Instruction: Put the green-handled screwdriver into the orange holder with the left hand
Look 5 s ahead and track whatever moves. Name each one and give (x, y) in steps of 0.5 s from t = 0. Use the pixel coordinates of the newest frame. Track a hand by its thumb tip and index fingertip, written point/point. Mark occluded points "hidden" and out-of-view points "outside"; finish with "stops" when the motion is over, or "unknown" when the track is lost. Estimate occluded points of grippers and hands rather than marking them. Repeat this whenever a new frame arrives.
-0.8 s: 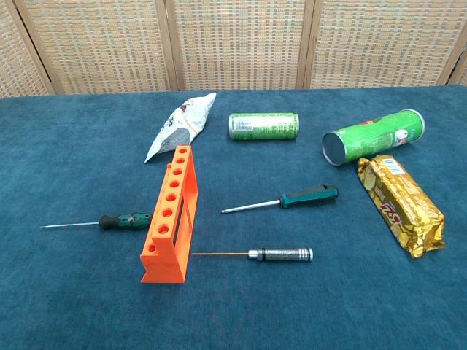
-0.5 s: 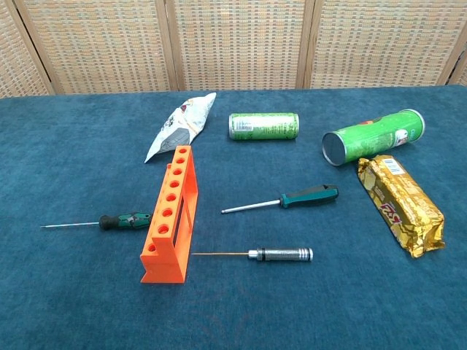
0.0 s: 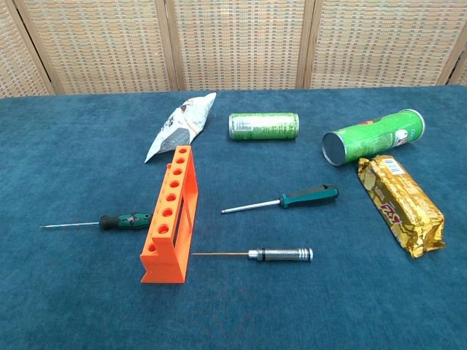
green and black screwdriver with thin shaft: (109, 222) (109, 222) (109, 222) (109, 222) (109, 222) (109, 222) (109, 222) (109, 222) (108, 212) (93, 152) (111, 94)
five-fingered robot hand: outside outside outside (27, 178)/(42, 143) (82, 202)/(94, 168) (112, 222)/(121, 193) (124, 232)/(133, 205) (133, 232)/(139, 209) (129, 219)/(130, 198) (110, 150)/(104, 127) (124, 81)/(111, 57)

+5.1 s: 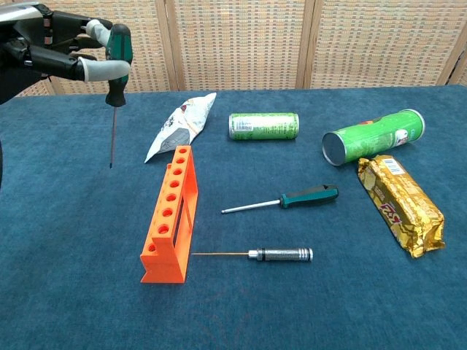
green and black screwdriver with thin shaft: (117, 83) (158, 75) (186, 70) (195, 78) (192, 93) (181, 118) (178, 140) (176, 149) stops
five-fingered robot hand: (128, 68)/(115, 44) (171, 59)/(155, 36) (200, 54)/(184, 32) (209, 63)/(194, 42) (205, 79)/(190, 58) (190, 105)/(176, 84) (183, 129)/(168, 107) (178, 140)/(163, 118) (174, 138)/(159, 116) (173, 139)/(160, 116) (172, 138)/(171, 113)

